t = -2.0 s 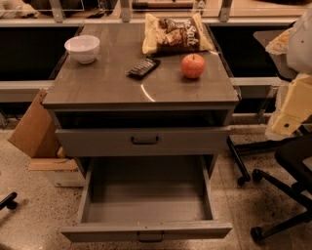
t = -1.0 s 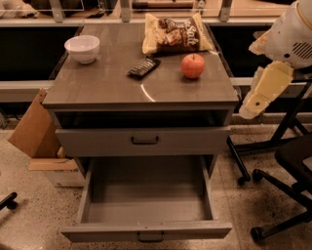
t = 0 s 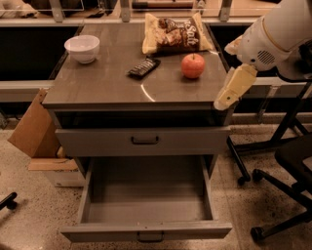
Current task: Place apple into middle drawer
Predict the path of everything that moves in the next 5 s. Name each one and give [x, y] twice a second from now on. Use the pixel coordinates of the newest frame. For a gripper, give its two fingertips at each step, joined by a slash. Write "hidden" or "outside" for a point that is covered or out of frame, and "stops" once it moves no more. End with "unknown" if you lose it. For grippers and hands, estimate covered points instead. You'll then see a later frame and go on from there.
red apple: [193, 66] [193, 66] [193, 66] [193, 66] [193, 66] [193, 66] [193, 66] [192, 66] [189, 68] [188, 65] [187, 62]
robot gripper: [218, 106]/[226, 49] [212, 99]/[223, 48] [207, 91]/[220, 47] [202, 85]/[217, 46] [199, 82]/[217, 44] [194, 80]/[215, 43] [185, 78]/[209, 42] [183, 79]/[203, 47] [181, 77]/[192, 57] [182, 75]/[190, 53] [182, 73]/[188, 49]

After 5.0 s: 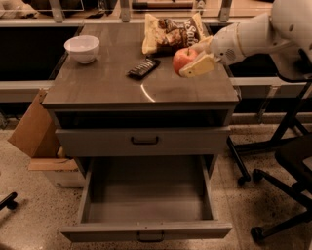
red apple: [187, 62] [184, 67] [184, 75] [186, 88] [187, 105] [188, 118] [187, 122] [183, 138] [172, 161] [163, 178] [161, 180]
robot gripper: [182, 73]/[188, 49] [181, 79]/[184, 51] [183, 88]/[183, 59] [186, 102]/[183, 71] [187, 120]/[184, 89] [187, 133]/[185, 102] [185, 137]/[183, 106] [181, 153]/[181, 124] [168, 177]/[171, 146] [159, 193]/[164, 163] [157, 195]/[162, 166]

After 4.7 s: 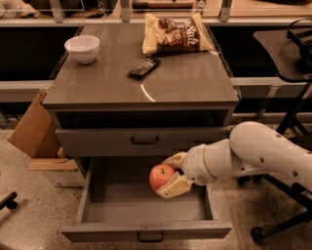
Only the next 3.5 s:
red apple: [162, 178] [161, 181] [159, 183] [158, 185] [157, 187] [158, 195] [158, 203] [158, 209]
robot gripper: [159, 193]/[163, 163] [156, 195]/[161, 168] [155, 196]/[161, 171] [154, 196]/[161, 173] [153, 197]/[161, 176] [159, 201]/[169, 172] [165, 206]/[177, 168] [169, 209]/[182, 166]

